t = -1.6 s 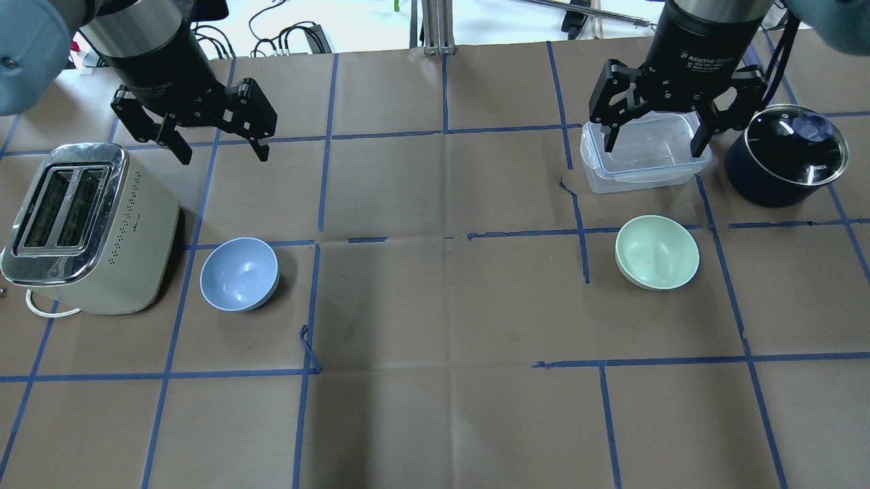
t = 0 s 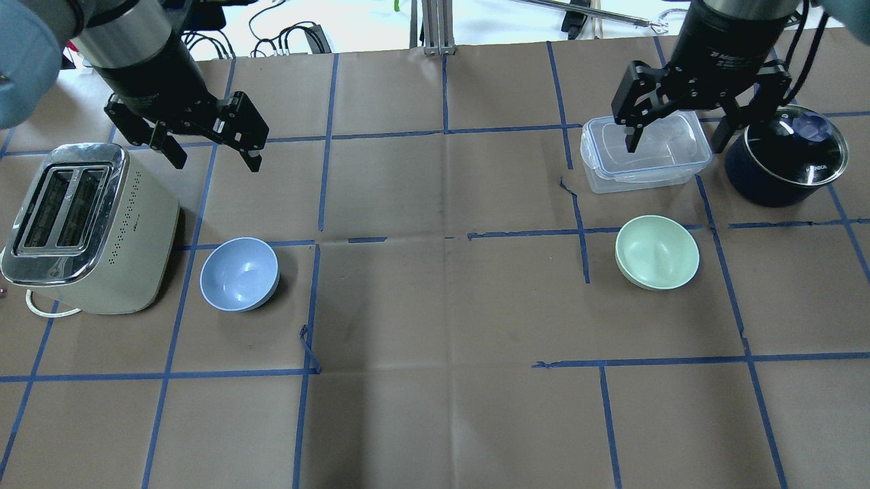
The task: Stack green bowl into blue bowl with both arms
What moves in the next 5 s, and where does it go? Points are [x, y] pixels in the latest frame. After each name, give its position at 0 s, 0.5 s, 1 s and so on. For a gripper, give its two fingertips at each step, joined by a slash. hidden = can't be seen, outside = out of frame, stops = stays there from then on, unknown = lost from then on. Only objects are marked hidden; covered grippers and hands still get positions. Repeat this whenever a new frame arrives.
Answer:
blue bowl: [239, 274] [239, 274] [239, 274] [239, 274] [239, 274] [241, 270] [264, 247] [328, 219] [399, 216] [437, 218] [444, 220]
green bowl: [657, 253] [657, 253] [657, 253] [657, 253] [657, 253] [660, 256] [667, 246] [679, 209] [692, 174] [687, 159] [682, 160]
robot's left gripper: [190, 171]/[257, 174] [216, 214]/[275, 218] [223, 250]/[278, 252] [239, 271]/[290, 272] [251, 281]/[298, 282] [267, 279]/[286, 280] [294, 244]/[296, 244] [380, 216]/[382, 216] [446, 212]/[449, 213] [467, 226]/[471, 226] [450, 219]/[483, 227]
robot's right gripper: [645, 147]/[723, 148] [726, 164]/[799, 163] [737, 198]/[802, 198] [698, 234]/[756, 237] [676, 260]/[729, 264] [680, 265]/[717, 268] [702, 254]/[705, 254] [721, 203]/[724, 203] [742, 168]/[745, 168] [731, 162]/[734, 163] [724, 165]/[728, 165]

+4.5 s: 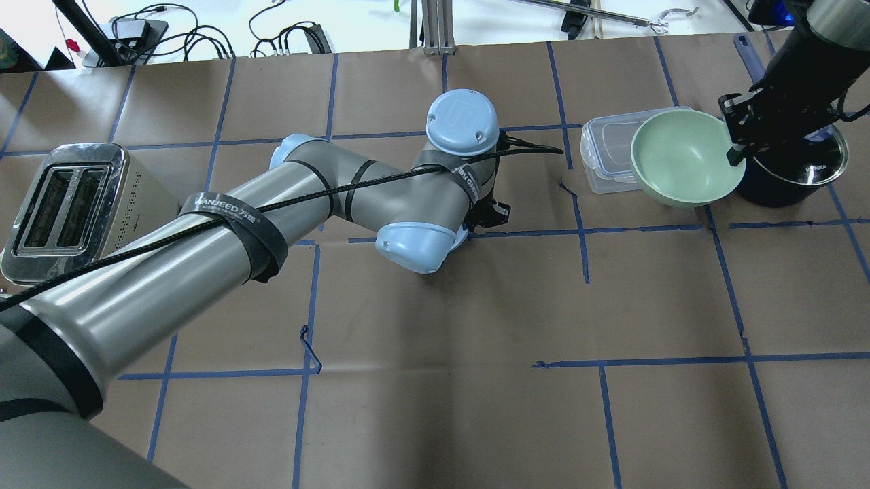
green bowl: [687, 158] [681, 160] [612, 166] [539, 173] [471, 181] [434, 196] [438, 200] [440, 208] [446, 214] stops
robot's left gripper: [466, 227]/[471, 228] [447, 217]/[483, 224] [367, 193]/[426, 200] [249, 186]/[316, 191] [220, 183]/[289, 186] stops
robot's right gripper: [730, 163]/[734, 163] [724, 165]/[727, 165] [716, 169]/[719, 170] [630, 177]/[633, 177] [506, 191]/[509, 192] [476, 206]/[479, 207] [476, 209]/[479, 210] [476, 214]/[480, 215] [470, 199]/[495, 205] [499, 168]/[556, 180] [581, 174]/[653, 180]

